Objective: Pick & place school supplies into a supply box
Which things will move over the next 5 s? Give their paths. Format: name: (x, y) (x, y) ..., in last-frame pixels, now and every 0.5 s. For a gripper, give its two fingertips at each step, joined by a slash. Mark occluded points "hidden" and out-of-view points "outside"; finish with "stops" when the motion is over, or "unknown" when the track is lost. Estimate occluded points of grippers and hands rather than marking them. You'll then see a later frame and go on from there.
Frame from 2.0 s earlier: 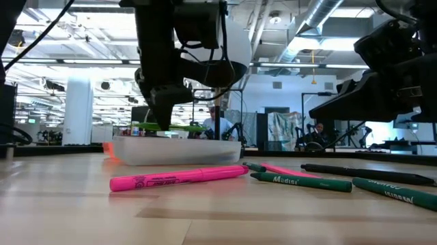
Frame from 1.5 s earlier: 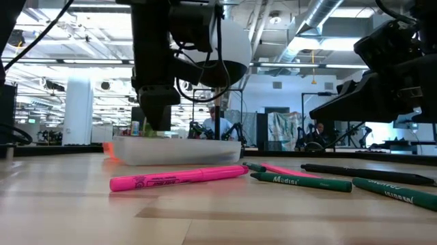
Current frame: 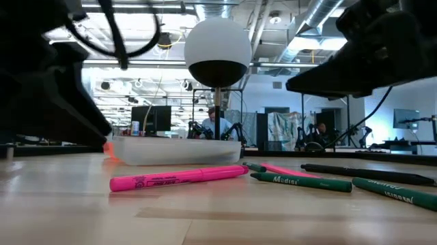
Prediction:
black pen: (368, 174) (368, 174) (368, 174) (368, 174) (368, 174) (368, 174) (367, 174) (362, 173) (332, 152) (286, 119) (237, 96)
robot's left gripper: (109, 131)/(103, 141) (161, 44)/(136, 44) (154, 74)/(148, 74) (108, 62)/(100, 59) (108, 62)/(100, 58) (108, 62)/(100, 58) (108, 62)/(100, 57) (108, 62)/(100, 57) (108, 62)/(100, 57) (108, 65)/(99, 60) (113, 72)/(109, 69)
robot's right gripper: (289, 85)/(287, 87) (284, 85)/(283, 87) (292, 93)/(289, 95) (300, 137)/(300, 138) (336, 129)/(338, 129) (345, 165)/(347, 164) (353, 175)/(354, 174) (348, 174)/(348, 174) (331, 168)/(331, 168) (308, 139)/(308, 139) (229, 89)/(229, 89)

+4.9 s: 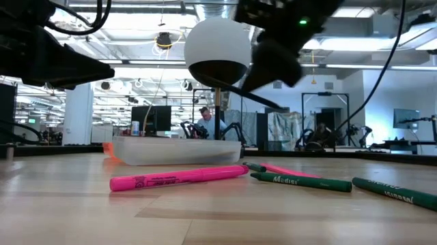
black pen: (244, 94) (206, 104) (183, 129) (175, 136) hidden hidden hidden hidden hidden hidden hidden
robot's left gripper: (113, 71)/(109, 68) (113, 71)/(108, 69) (113, 73)/(108, 71) (112, 74)/(108, 71) (112, 74)/(108, 71) (112, 73)/(106, 70) (109, 71)/(103, 67) (113, 54)/(105, 48) (113, 51)/(104, 45) (114, 55)/(105, 50) (114, 55)/(105, 50)
robot's right gripper: (242, 93)/(242, 93) (209, 105)/(209, 105) (183, 135)/(183, 134) (183, 135)/(182, 132) (181, 135)/(181, 128) (188, 105)/(187, 98) (248, 86)/(247, 83) (330, 101)/(331, 104) (420, 164)/(427, 165) outside outside

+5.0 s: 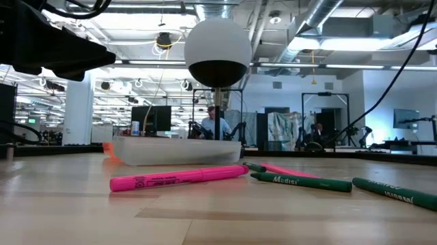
grey pen: hidden hidden hidden hidden hidden hidden hidden (309, 80) (246, 79) (203, 109) (203, 125)
robot's left gripper: (114, 55)/(105, 50) (114, 55)/(105, 50) (114, 55)/(105, 50) (114, 55)/(105, 50) (114, 55)/(106, 50) (114, 55)/(106, 49) (114, 55)/(106, 50) (113, 56)/(105, 51) (114, 56)/(106, 52) (113, 62)/(105, 59) (113, 65)/(105, 62)
robot's right gripper: outside outside outside outside outside outside (395, 140)/(394, 140) (306, 77)/(305, 77) (239, 54)/(239, 55) (201, 107)/(201, 107) (200, 124)/(200, 124)

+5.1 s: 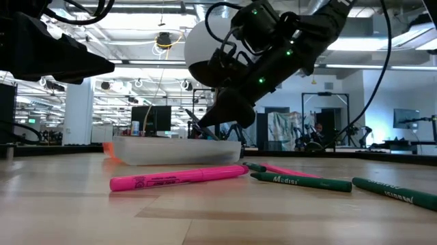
pink highlighter: (179, 178) (179, 178) (179, 178) (179, 178) (179, 178) (179, 177) (178, 175) (172, 174) (151, 174) (142, 175) (129, 175)
green crayon: (302, 181) (302, 181) (302, 181) (302, 181) (302, 181) (303, 181) (308, 183) (315, 186) stops
green crayon: (399, 193) (399, 193) (399, 193) (399, 193) (399, 193) (399, 193) (403, 193) (414, 191) (426, 189) (433, 187) (432, 187)
robot's left gripper: (113, 65)/(105, 62) (113, 66)/(104, 62) (108, 64)/(97, 57) (170, 65)/(164, 62) (192, 149)/(188, 152) (188, 175)/(186, 178) (170, 183)/(169, 186) (138, 200)/(136, 202) (105, 209)/(102, 211) (102, 207)/(97, 209) (88, 201)/(83, 203)
robot's right gripper: (200, 125)/(200, 124) (199, 125)/(201, 120) (255, 103)/(254, 101) (315, 61)/(309, 64) (331, 61)/(322, 63) (330, 70)/(321, 72) (328, 77)/(319, 79) (327, 84)/(318, 85) (327, 83)/(318, 84) (327, 83)/(318, 84) (328, 88)/(319, 90)

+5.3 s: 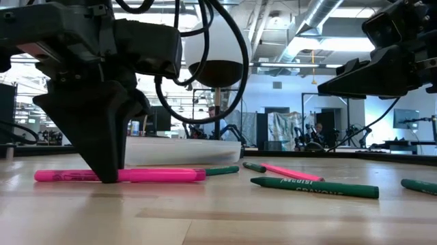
pink highlighter: (120, 176) (121, 176) (122, 171) (138, 135) (157, 92) (168, 102) hidden hidden hidden hidden hidden
robot's left gripper: (85, 201)/(80, 203) (98, 196)/(95, 197) (108, 176)/(105, 177) (124, 159)/(122, 160) (154, 95)/(154, 96) (165, 104)/(166, 105) (178, 110)/(178, 111) (175, 113)/(177, 115) (173, 106)/(174, 111) (130, 92)/(129, 100) (119, 96)/(119, 104)
robot's right gripper: (328, 88)/(319, 90) (328, 88)/(319, 90) (329, 88)/(320, 91) (329, 89)/(320, 92) (329, 90)/(320, 92) (329, 92)/(321, 94) (330, 92)/(321, 94) (329, 92)/(321, 95) (342, 95)/(331, 99) (322, 77)/(317, 85) (267, 107)/(270, 112)

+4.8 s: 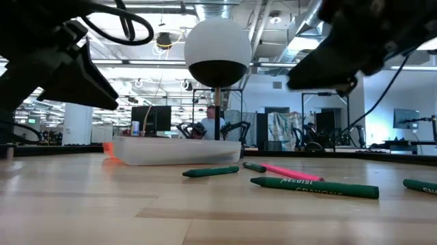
thin pink pen: (292, 173) (292, 173) (292, 173) (295, 173) (309, 173) (318, 172) (326, 170) (331, 169) (331, 169) (333, 168) (343, 165)
robot's right gripper: (289, 78)/(289, 86) (269, 142)/(275, 144) (280, 156)/(287, 157) (279, 154)/(287, 156) (278, 179)/(286, 179) (305, 184)/(309, 182) (315, 178)/(315, 178) (321, 177)/(321, 176) (327, 178)/(326, 178) (327, 176)/(327, 176) (330, 158)/(330, 158)

